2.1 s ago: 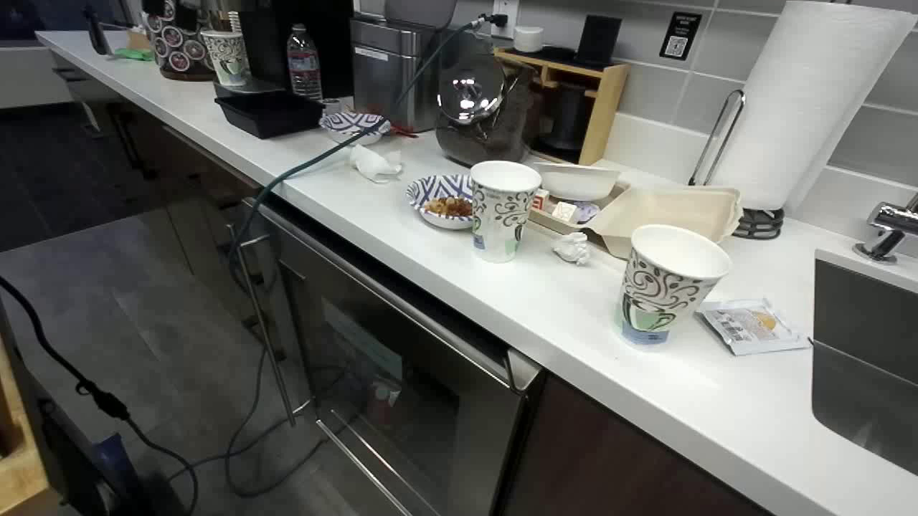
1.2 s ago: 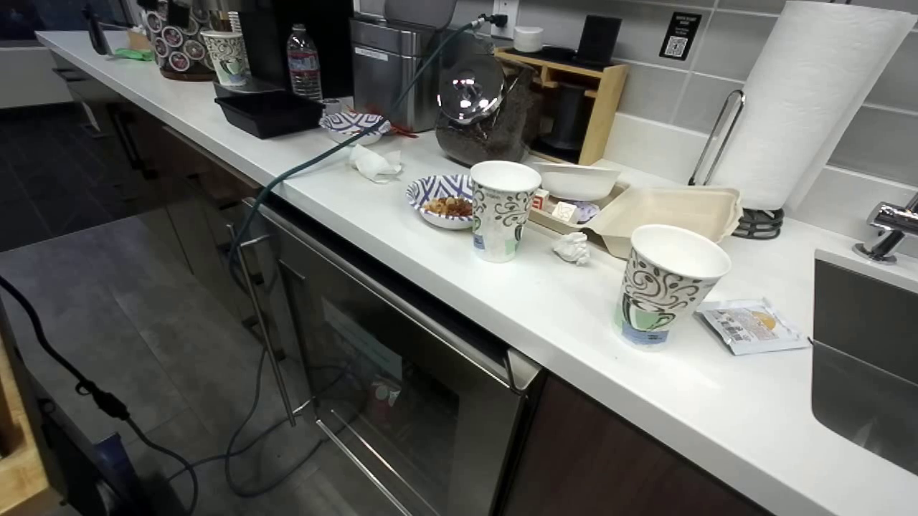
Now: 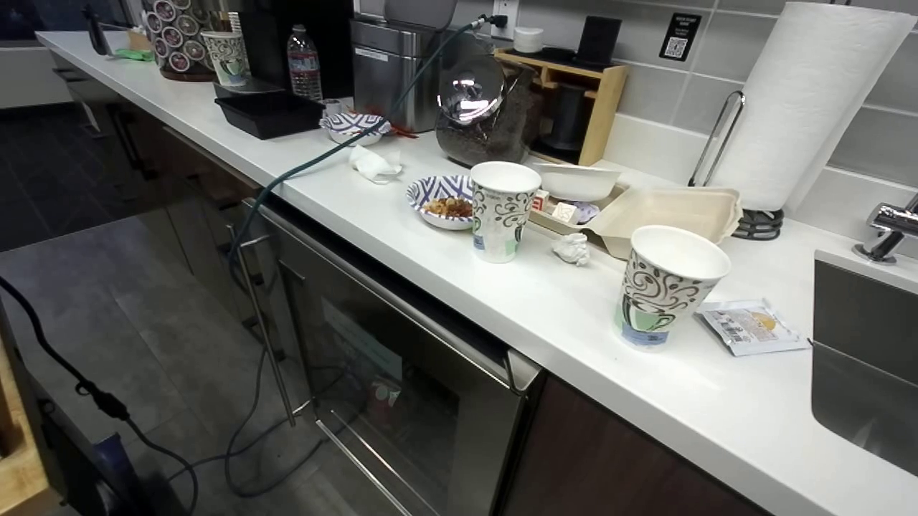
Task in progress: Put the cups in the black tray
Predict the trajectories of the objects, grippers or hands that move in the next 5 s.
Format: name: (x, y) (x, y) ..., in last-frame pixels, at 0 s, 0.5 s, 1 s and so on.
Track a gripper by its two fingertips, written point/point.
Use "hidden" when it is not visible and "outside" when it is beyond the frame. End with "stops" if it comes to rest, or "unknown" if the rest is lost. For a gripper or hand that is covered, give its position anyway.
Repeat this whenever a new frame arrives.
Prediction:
patterned paper cup: (228, 59) (228, 59) (228, 59) (228, 59) (228, 59) (228, 58) (228, 57) (229, 51) (240, 47) (249, 49) (260, 70)
gripper: outside (179, 2)/outside (212, 40)/(217, 22) (202, 41)/(207, 22) (217, 45)/(219, 25) (217, 58)/(220, 40) (219, 55)/(220, 48) (219, 43)/(219, 42) (240, 41)/(240, 40) (241, 35)/(241, 35) (256, 63)/(256, 63)

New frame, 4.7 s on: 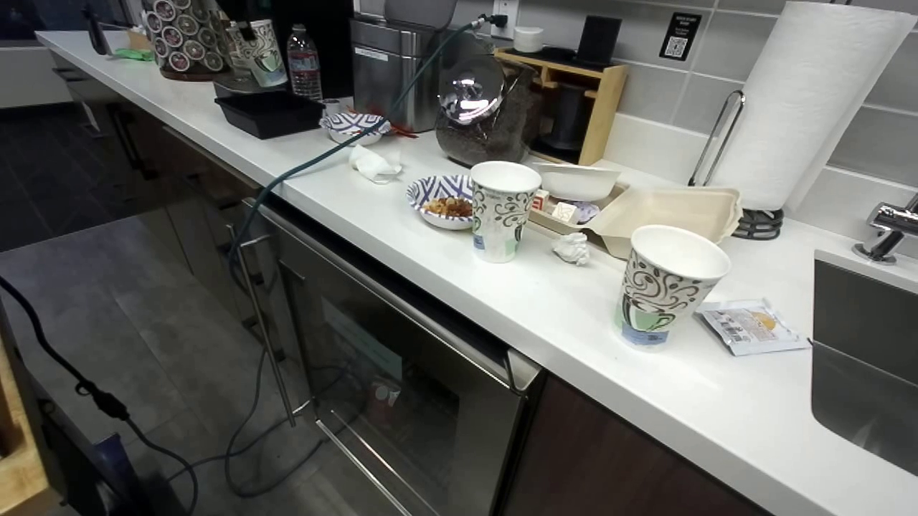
patterned paper cup: (260, 53) (260, 79) (261, 84) (269, 83) (276, 85) stops
gripper: (251, 40)/(252, 39) (254, 72)/(254, 72) (249, 74)/(250, 74) (260, 68)/(260, 68) (266, 77)/(267, 77) (265, 73)/(274, 66) (266, 35)/(279, 24) (263, 14)/(275, 4) (317, 38)/(328, 28) (399, 97)/(424, 89) (405, 95)/(428, 87)

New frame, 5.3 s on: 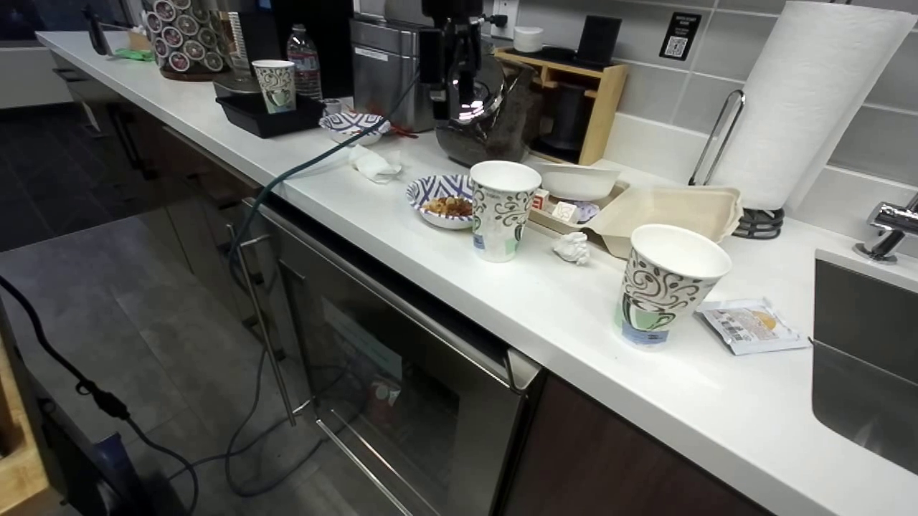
gripper: (445, 120)/(467, 108) (509, 171)/(521, 149) (527, 195)/(528, 159) (566, 186)/(559, 151) (583, 220)/(560, 180) (575, 225)/(539, 182) (533, 187)/(498, 143) (538, 180)/(521, 141) (515, 206)/(509, 171) (512, 223)/(508, 192) (503, 219)/(502, 211)

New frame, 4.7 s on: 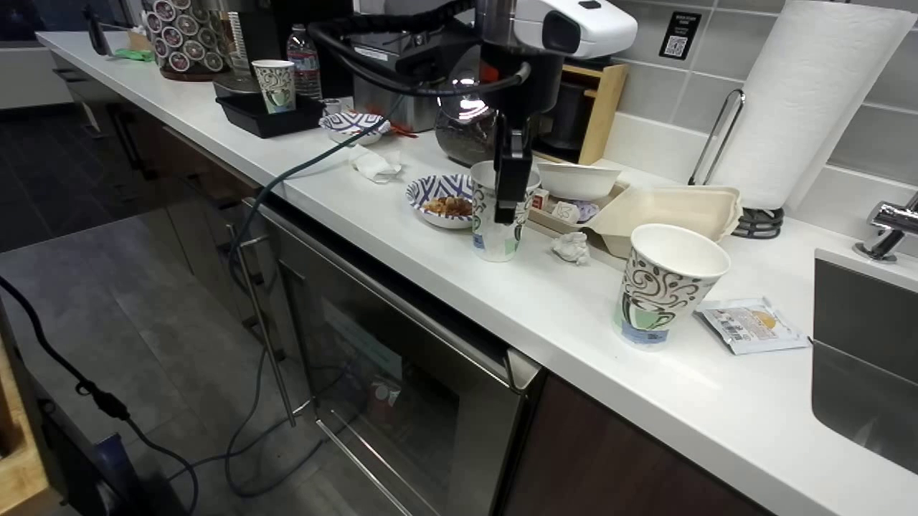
patterned paper cup: (501, 211) (499, 211) (519, 186) (441, 113) (360, 64) (285, 81) (250, 83) (241, 67) (235, 48) (230, 29) (229, 48)
gripper: (505, 224)/(503, 201) (503, 215)/(503, 213) (527, 187)/(527, 185) (486, 94)/(485, 93) (374, 45)/(373, 44) (283, 75)/(282, 74) (255, 75)/(254, 74) (248, 54)/(247, 54) (215, 11)/(214, 11) (244, 15)/(242, 15) (241, 37)/(239, 37)

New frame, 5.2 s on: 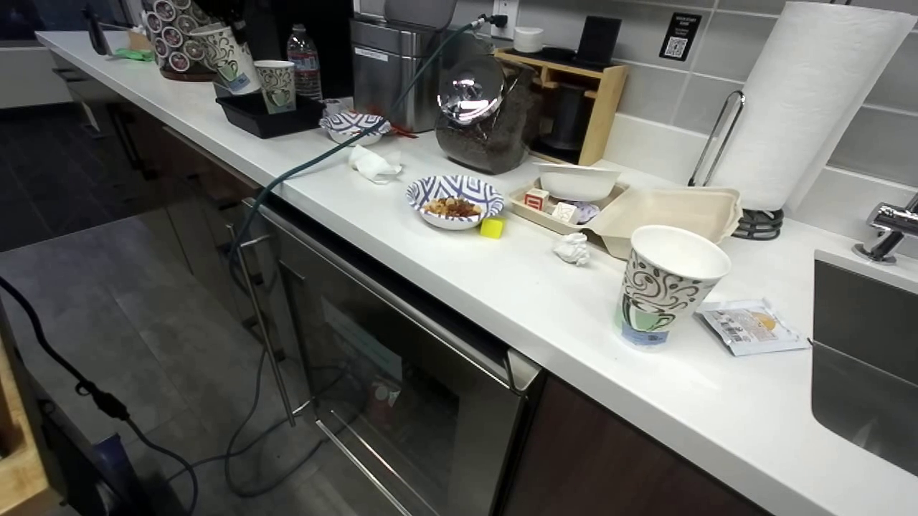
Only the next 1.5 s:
patterned paper cup: (229, 57) (249, 67) (256, 85) (258, 93)
gripper: (242, 43)/(241, 43) (264, 52)/(263, 52) (274, 73)/(273, 73) (279, 88)/(278, 88)

